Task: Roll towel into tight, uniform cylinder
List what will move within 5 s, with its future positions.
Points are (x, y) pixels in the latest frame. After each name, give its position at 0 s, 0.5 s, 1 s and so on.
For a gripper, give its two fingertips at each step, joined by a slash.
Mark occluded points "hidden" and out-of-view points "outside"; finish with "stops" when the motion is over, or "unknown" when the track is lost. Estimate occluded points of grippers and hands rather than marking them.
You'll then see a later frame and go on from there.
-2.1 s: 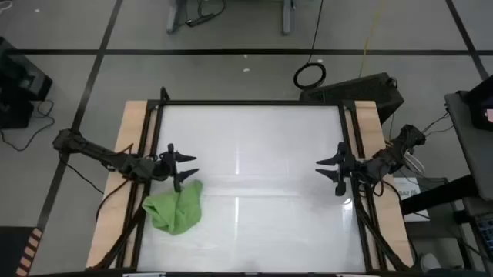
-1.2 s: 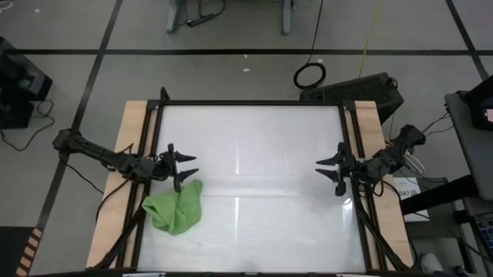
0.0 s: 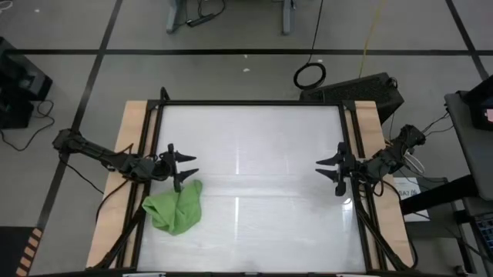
robot's right gripper: (316, 169)/(316, 163) (316, 169)/(316, 163) (316, 169)/(316, 163) (316, 169)/(316, 163) (316, 169)/(316, 163) (317, 167)/(317, 161) (321, 162)/(320, 157) (321, 159)/(321, 154) (323, 161)/(322, 154) (311, 175)/(311, 168) (297, 187)/(297, 180)

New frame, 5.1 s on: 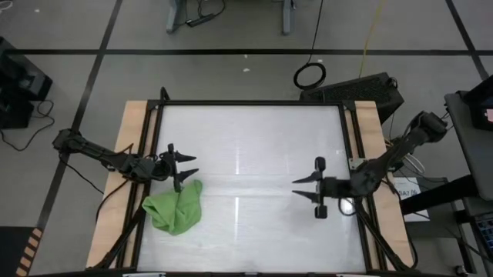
robot's left gripper: (197, 159)/(199, 170) (197, 159)/(199, 170) (197, 158)/(199, 169) (196, 154)/(198, 165) (194, 149)/(197, 159) (198, 165)/(199, 175) (199, 173)/(201, 183) (203, 175)/(203, 187) (201, 177)/(201, 187) (202, 181)/(202, 187) (201, 187)/(201, 189)
robot's right gripper: (292, 191)/(292, 183) (277, 207)/(277, 199) (270, 211)/(270, 204) (259, 212)/(259, 204) (246, 214)/(245, 207) (234, 210)/(234, 203) (233, 206)/(233, 199) (234, 207)/(234, 200) (236, 211)/(236, 204) (239, 214)/(238, 208) (240, 214)/(239, 208)

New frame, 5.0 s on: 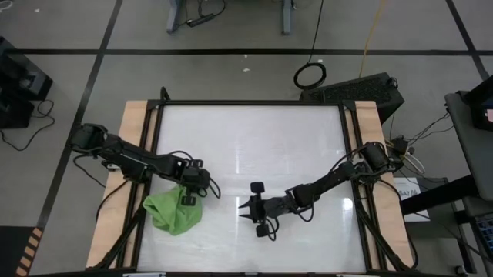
green towel: (174, 208) (198, 193) (223, 178) (228, 171) (223, 173) (227, 177) (228, 180) (229, 181) (239, 177) (253, 178) (254, 186)
robot's left gripper: (201, 187)/(201, 189) (212, 178)/(212, 179) (227, 162)/(227, 162) (221, 150)/(221, 150) (222, 151)/(222, 151) (225, 156)/(225, 156) (227, 158)/(227, 158) (227, 159)/(227, 159) (215, 155)/(215, 155) (222, 159)/(222, 159) (231, 161)/(231, 161)
robot's right gripper: (240, 214)/(239, 208) (241, 216)/(240, 209) (240, 197)/(241, 191) (241, 191)/(242, 185) (241, 186)/(244, 180) (234, 177)/(237, 171) (237, 173)/(239, 168) (237, 172)/(237, 171) (250, 165)/(250, 165) (281, 175)/(281, 175) (285, 182)/(285, 182)

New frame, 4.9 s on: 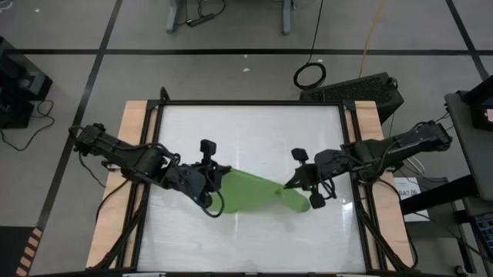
green towel: (254, 192) (258, 158) (261, 152) (256, 177) (255, 178) (255, 176) (257, 175) (254, 167) (254, 131) (253, 167) (255, 186)
robot's left gripper: (231, 167)/(231, 167) (229, 117)/(229, 117) (231, 163)/(231, 163) (222, 189)/(222, 189) (223, 195)/(223, 195) (218, 194)/(218, 194) (214, 177)/(214, 177) (207, 146)/(207, 146) (207, 125)/(207, 125) (218, 187)/(218, 187) (215, 204)/(215, 204)
robot's right gripper: (285, 189)/(285, 189) (284, 130)/(284, 130) (287, 176)/(287, 176) (291, 208)/(288, 198) (291, 205)/(289, 196) (297, 195)/(297, 194) (300, 183)/(300, 183) (306, 145)/(306, 145) (304, 128)/(304, 128) (296, 194)/(296, 194) (305, 213)/(305, 213)

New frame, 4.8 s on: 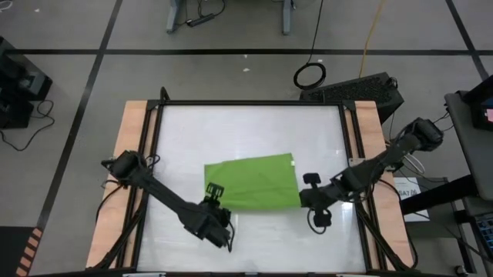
robot's left gripper: (216, 201)/(216, 201) (213, 207)/(213, 207) (213, 205)/(213, 205) (215, 184)/(215, 184) (210, 172)/(210, 172) (213, 168)/(213, 168) (219, 167)/(219, 167) (217, 166)/(217, 166) (221, 164)/(221, 164) (220, 158)/(220, 158) (217, 153)/(218, 160)
robot's right gripper: (302, 207)/(302, 206) (308, 220)/(308, 220) (305, 220)/(305, 220) (303, 188)/(303, 188) (299, 173)/(299, 173) (298, 174)/(298, 174) (301, 187)/(301, 187) (303, 201)/(303, 201) (300, 183)/(300, 183) (299, 176)/(299, 176) (301, 171)/(302, 166)

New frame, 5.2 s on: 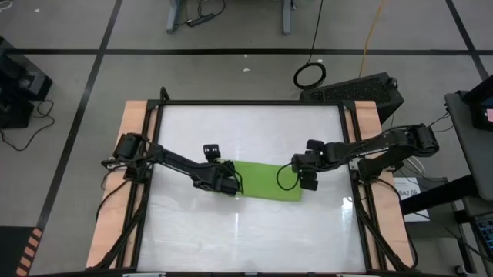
green towel: (259, 180) (257, 180) (256, 180) (255, 181) (252, 183) (249, 186) (247, 188) (248, 188) (253, 191) stops
robot's left gripper: (217, 150)/(217, 161) (217, 165)/(218, 177) (211, 166)/(211, 178) (225, 178)/(226, 190) (229, 170)/(230, 183) (231, 160)/(232, 172) (233, 157)/(234, 170) (221, 175)/(222, 188) (221, 165)/(223, 176) (235, 150)/(235, 160) (231, 163)/(232, 173)
robot's right gripper: (304, 171)/(305, 163) (288, 174)/(289, 166) (289, 178)/(290, 171) (283, 185)/(283, 178) (289, 190)/(289, 183) (285, 211)/(284, 205) (274, 226)/(272, 218) (270, 204)/(268, 196) (271, 211)/(270, 204) (266, 222)/(265, 215) (261, 206)/(260, 199)

